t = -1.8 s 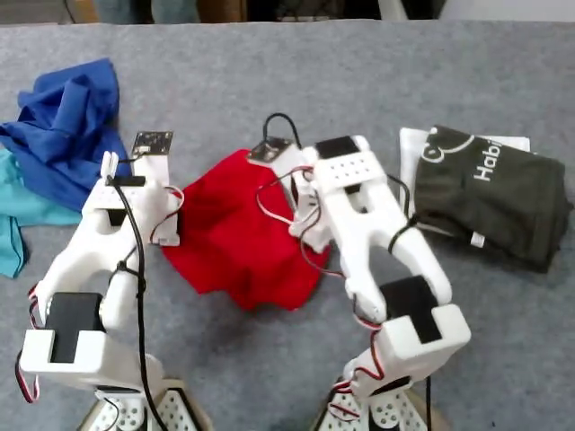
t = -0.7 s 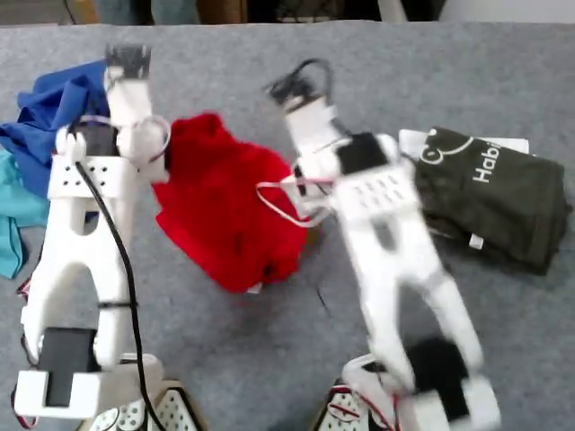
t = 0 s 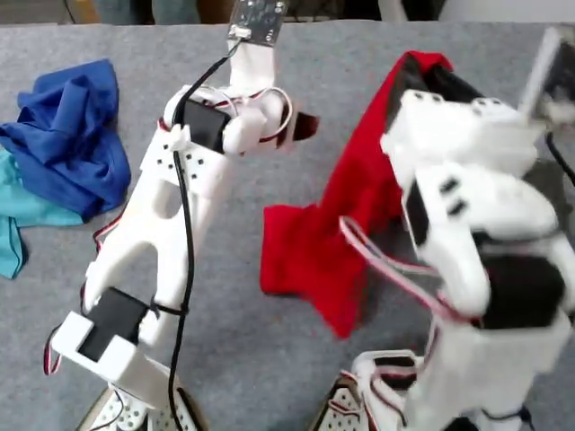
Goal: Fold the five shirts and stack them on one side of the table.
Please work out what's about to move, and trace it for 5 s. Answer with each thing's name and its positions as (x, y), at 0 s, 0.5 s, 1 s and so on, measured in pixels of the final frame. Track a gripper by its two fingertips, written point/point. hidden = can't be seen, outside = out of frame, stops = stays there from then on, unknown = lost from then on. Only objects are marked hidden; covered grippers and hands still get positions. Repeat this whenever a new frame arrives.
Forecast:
red shirt: (355, 205) (355, 219) (377, 213) (389, 202) (353, 187) (313, 185) (303, 187) stops
left gripper: (318, 124)/(289, 148) (296, 226)/(274, 227) (322, 271)/(294, 257) (323, 277)/(308, 267) (261, 240)/(256, 237) (208, 229)/(202, 226) (209, 223)/(202, 220) (206, 215)/(196, 209) (233, 251)/(215, 233) (252, 269)/(227, 243) (249, 262)/(225, 243)
right gripper: (409, 58)/(431, 66) (403, 97)/(413, 98) (451, 108)/(457, 110) (480, 112)/(486, 114) (429, 107)/(436, 109) (374, 122)/(381, 123) (362, 133)/(369, 134) stops

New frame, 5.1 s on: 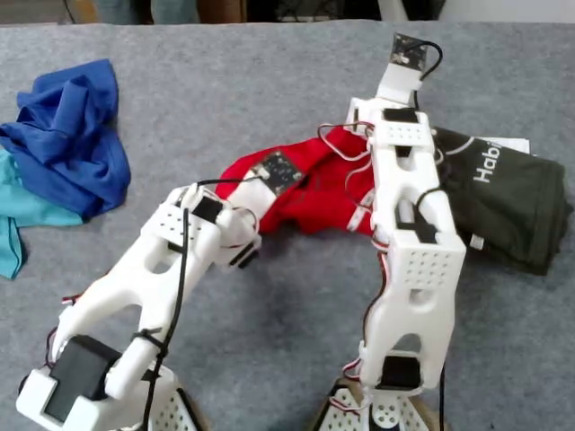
red shirt: (303, 189) (303, 189) (303, 189) (303, 189) (304, 188) (314, 183) (330, 172) (342, 178) (344, 207) (340, 225) (336, 229)
left gripper: (247, 260)/(225, 242) (238, 258)/(226, 245) (237, 258)/(226, 247) (234, 255)/(227, 248) (229, 247)/(224, 242) (217, 221)/(211, 218) (210, 224)/(204, 221) (194, 247)/(185, 241) (184, 277)/(172, 269) (212, 247)/(194, 245) (248, 207)/(229, 209)
right gripper: (363, 132)/(369, 133) (363, 132)/(369, 133) (363, 132)/(369, 133) (363, 132)/(369, 133) (364, 128)/(371, 129) (375, 104)/(381, 106) (398, 77)/(406, 78) (438, 90)/(447, 91) (477, 150)/(488, 150) (465, 182)/(475, 183) (445, 195)/(453, 196)

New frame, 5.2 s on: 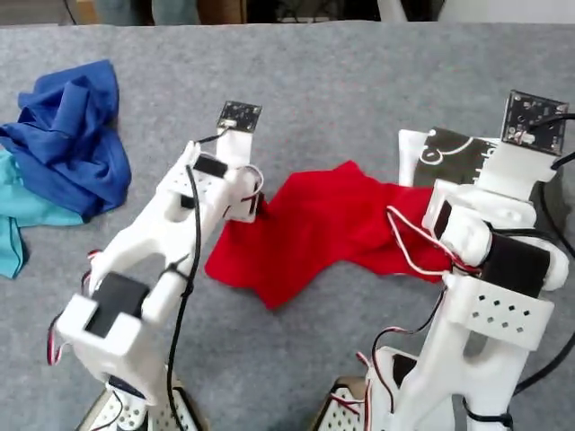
red shirt: (336, 229) (322, 206) (309, 190) (311, 186) (308, 188) (307, 189) (307, 189) (307, 189) (308, 187) (305, 186) (302, 187)
left gripper: (262, 208)/(249, 209) (249, 144)/(243, 144) (224, 140)/(216, 141) (171, 156)/(137, 163) (207, 245)/(185, 227) (221, 273)/(205, 247) (221, 263)/(207, 238) (225, 260)/(215, 236) (228, 257)/(220, 238) (231, 264)/(228, 256) (222, 264)/(218, 258)
right gripper: (443, 196)/(451, 197) (436, 174)/(444, 175) (419, 141)/(431, 140) (413, 120)/(430, 124) (402, 115)/(414, 116) (397, 112)/(406, 112) stops

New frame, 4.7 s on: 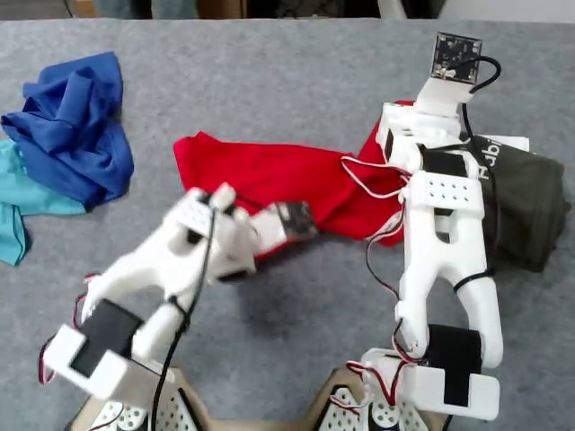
red shirt: (303, 188) (302, 186) (280, 201) (272, 214) (287, 213) (283, 185) (274, 159) (293, 191) (275, 159) (272, 149) (280, 178)
left gripper: (234, 273)/(231, 267) (214, 258)/(209, 252) (204, 296)/(200, 290) (218, 335)/(216, 329) (240, 316)/(236, 311) (165, 225)/(160, 225) (45, 145)/(41, 151) (15, 177)/(10, 183) (89, 100)/(83, 103) (113, 77)/(107, 80) (136, 145)/(131, 145)
right gripper: (396, 110)/(405, 110) (394, 116)/(403, 116) (369, 143)/(377, 143) (368, 147)/(376, 146) (383, 124)/(392, 122) (414, 71)/(427, 71) (468, 14)/(485, 15) (509, 2)/(522, 2) (400, 7)/(410, 7) (360, 5)/(369, 5) (372, 65)/(380, 64)

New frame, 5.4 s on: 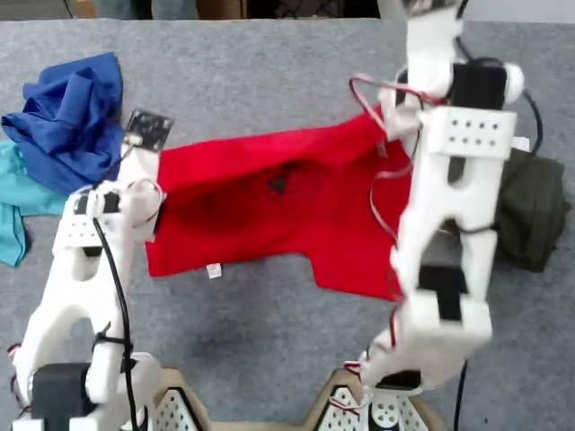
red shirt: (289, 207) (291, 212) (291, 214) (291, 215) (290, 216) (290, 218) (289, 218) (289, 218) (289, 218) (289, 220) (289, 225)
left gripper: (157, 214)/(152, 212) (162, 248)/(157, 245) (160, 265)/(150, 256) (151, 260)/(137, 250) (139, 245)/(126, 238) (128, 230)/(114, 226) (126, 208)/(114, 208) (130, 207)/(120, 208) (129, 250)/(119, 251) (125, 292)/(115, 290) (127, 301)/(115, 296)
right gripper: (390, 125)/(397, 123) (400, 221)/(407, 217) (405, 258)/(415, 251) (394, 249)/(407, 241) (379, 220)/(391, 212) (364, 190)/(375, 184) (356, 164)/(367, 159) (361, 139)/(372, 136) (371, 114)/(380, 112) (369, 99)/(379, 98) (371, 96)/(381, 95)

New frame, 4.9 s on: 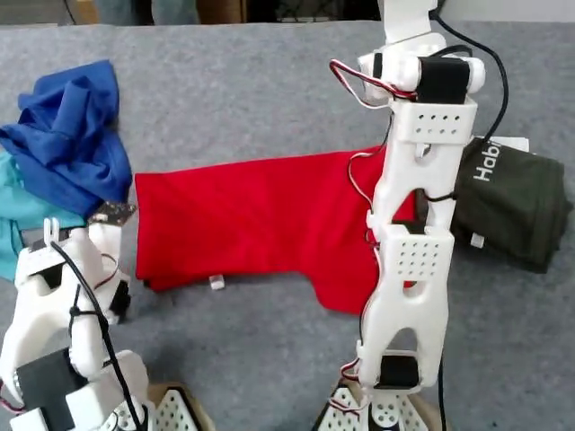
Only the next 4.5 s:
red shirt: (289, 224) (289, 225) (289, 226) (289, 226) (289, 226) (266, 230) (243, 234) (232, 237) stops
left gripper: (126, 307)/(116, 302) (131, 275)/(113, 271) (136, 242)/(111, 240) (155, 230)/(128, 226) (164, 238)/(137, 232) (149, 220)/(130, 217) (135, 202)/(123, 202) (124, 205)/(115, 205) (115, 221)/(106, 218) (121, 235)/(98, 224)
right gripper: (371, 95)/(381, 94) (371, 99)/(381, 98) (371, 103)/(381, 101) (377, 97)/(387, 96) (377, 97)/(387, 96) (384, 97)/(394, 96) (392, 97)/(401, 97) (377, 113)/(387, 114) (348, 140)/(359, 142) (312, 238)/(320, 233)

